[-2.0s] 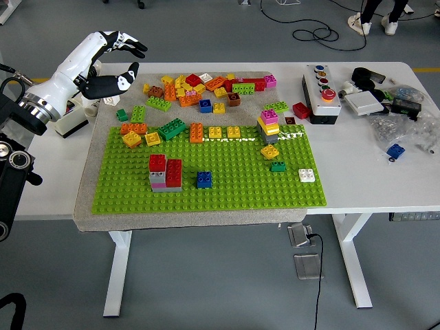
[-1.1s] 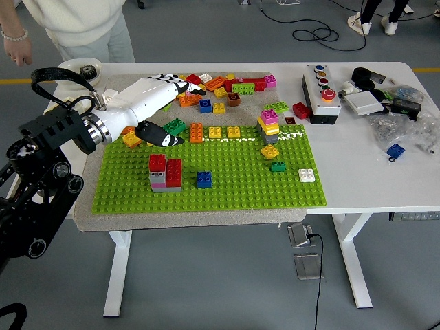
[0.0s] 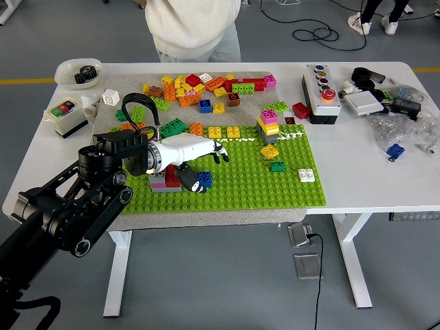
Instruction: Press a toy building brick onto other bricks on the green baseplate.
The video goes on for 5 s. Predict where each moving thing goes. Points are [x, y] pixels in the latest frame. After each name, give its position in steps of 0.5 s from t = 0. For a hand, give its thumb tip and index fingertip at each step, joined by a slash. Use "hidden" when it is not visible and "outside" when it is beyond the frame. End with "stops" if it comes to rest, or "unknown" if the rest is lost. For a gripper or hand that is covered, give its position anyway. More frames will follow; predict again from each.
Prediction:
blue square toy brick: [204, 179] [204, 179] [204, 179] [204, 179] [204, 179] [204, 179] [204, 179] [204, 179] [205, 179] [205, 178] [207, 169]
white and black robot hand: [206, 191]/[228, 161] [207, 192]/[227, 163] [203, 188]/[222, 160] [200, 187]/[214, 170] [200, 189]/[217, 168] [198, 193]/[218, 165] [198, 194]/[215, 167] [199, 191]/[211, 170] [199, 187]/[209, 172] [199, 185]/[209, 170] [200, 176]/[211, 162]

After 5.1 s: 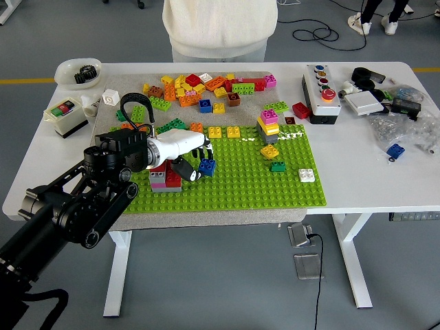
blue square toy brick: [207, 167] [198, 156] [189, 154] [187, 156] [184, 157] [181, 157] [177, 159] stops
white and black robot hand: [201, 174]/[211, 159] [193, 163]/[202, 147] [184, 161]/[192, 146] [182, 164]/[191, 149] [179, 164]/[188, 149] [176, 165]/[184, 150] [173, 166]/[181, 151] stops

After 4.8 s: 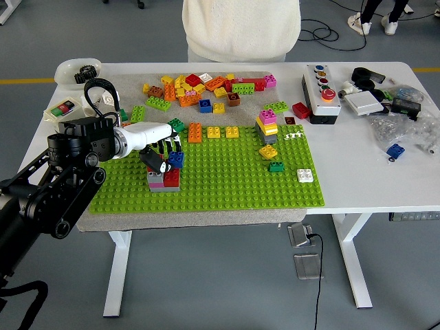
white and black robot hand: [171, 166]/[179, 152] [170, 168]/[179, 153] [170, 168]/[179, 153] [170, 168]/[178, 153] [169, 168]/[177, 154] [168, 169]/[176, 154] [168, 170]/[174, 154] [168, 172]/[174, 155] [169, 174]/[173, 154] stops

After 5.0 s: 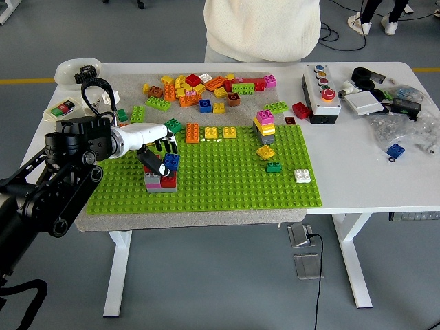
white and black robot hand: [172, 175]/[176, 153] [177, 173]/[181, 146] [181, 166]/[184, 136] [185, 170]/[181, 141] [184, 177]/[177, 148] [184, 184]/[175, 157] [182, 186]/[173, 159] [181, 185]/[173, 160] [179, 184]/[171, 160] [178, 184]/[169, 160] [178, 181]/[169, 156]

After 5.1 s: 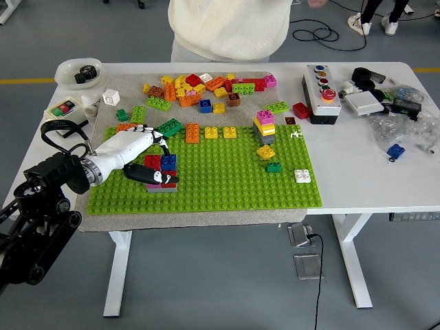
white and black robot hand: [179, 180]/[169, 155] [175, 152]/[164, 125] [151, 119]/[136, 78] [141, 118]/[126, 72] [134, 121]/[120, 67] [133, 117]/[119, 61] [132, 108]/[118, 50] [136, 104]/[122, 46] [137, 100]/[125, 42] [136, 99]/[125, 42] [130, 93]/[119, 36]
human hand: [309, 2]/[312, 6] [153, 1]/[151, 3] [43, 8]/[43, 15] outside outside outside outside outside outside outside outside

